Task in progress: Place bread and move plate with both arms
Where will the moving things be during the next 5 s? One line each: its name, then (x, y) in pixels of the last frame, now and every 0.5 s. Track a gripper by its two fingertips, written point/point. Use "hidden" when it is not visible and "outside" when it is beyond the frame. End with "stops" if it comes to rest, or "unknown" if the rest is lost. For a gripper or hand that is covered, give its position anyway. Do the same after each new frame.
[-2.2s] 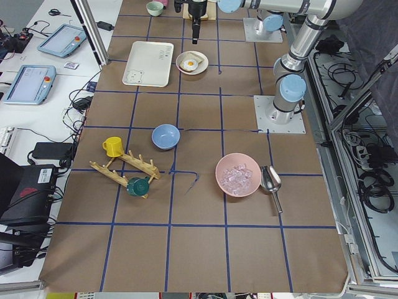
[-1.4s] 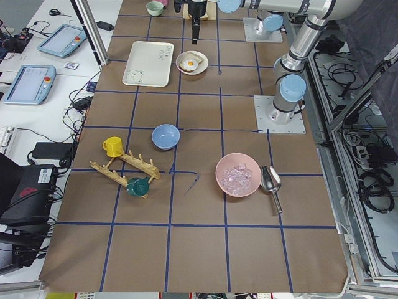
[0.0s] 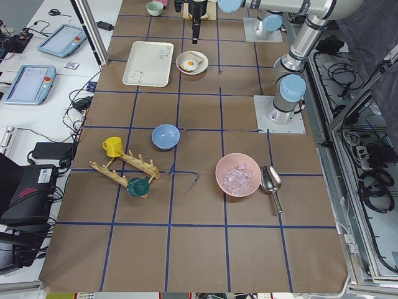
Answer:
robot's right gripper: outside outside outside outside outside (192, 5)/outside (198, 17)/(199, 7) (199, 20)/(200, 9) (199, 21)/(199, 10) (199, 18)/(199, 14) (199, 17)/(199, 16)

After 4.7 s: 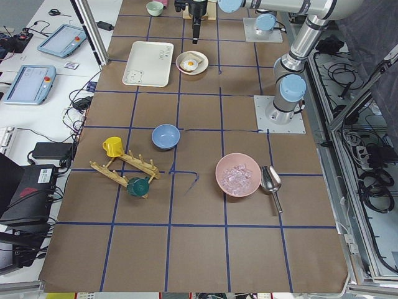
bread slice: hidden hidden hidden hidden (183, 28) (186, 38) (190, 49) (191, 55) (190, 59) stops
robot's left gripper: (195, 44)/(195, 32) (195, 44)/(195, 32) (195, 44)/(194, 32) (195, 44)/(194, 32) (195, 44)/(195, 32) (195, 44)/(195, 32) (195, 44)/(195, 32) (195, 44)/(195, 32) (195, 44)/(195, 32) (193, 42)/(193, 30) (187, 51)/(186, 39)
robot's right gripper: (199, 18)/(199, 15) (197, 16)/(197, 15) (192, 11)/(192, 10) (187, 12)/(187, 11) (184, 31)/(185, 30) (188, 45)/(189, 44) (191, 51)/(191, 51) (192, 52)/(192, 52) (188, 53)/(192, 46) (180, 33)/(183, 23) outside

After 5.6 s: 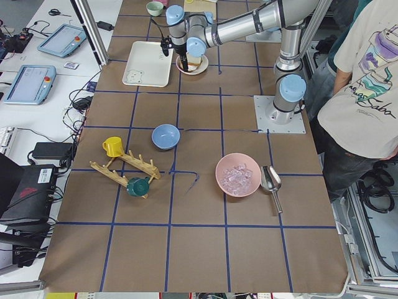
bread slice: (191, 59) (191, 59) (191, 59) (189, 58) (186, 56) (173, 55) (159, 53) (152, 57) (148, 59) stops
cream plate with egg toast: (192, 63) (192, 63) (192, 63) (190, 62) (188, 60) (175, 57) (161, 56) (154, 60) (150, 62) stops
robot's left gripper: (186, 72)/(183, 59) (193, 79)/(189, 68) (196, 79)/(193, 70) (196, 74)/(196, 74) (194, 71)/(194, 71) (181, 64)/(181, 64) (164, 65)/(163, 64) (156, 71)/(155, 70) (156, 73)/(154, 69) (163, 64)/(158, 51) (181, 45)/(177, 32)

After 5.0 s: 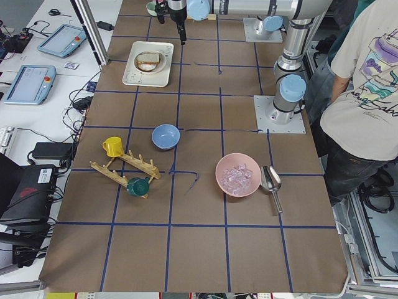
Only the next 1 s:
robot's left gripper: (182, 45)/(179, 32) (196, 44)/(195, 32) (193, 44)/(193, 32)

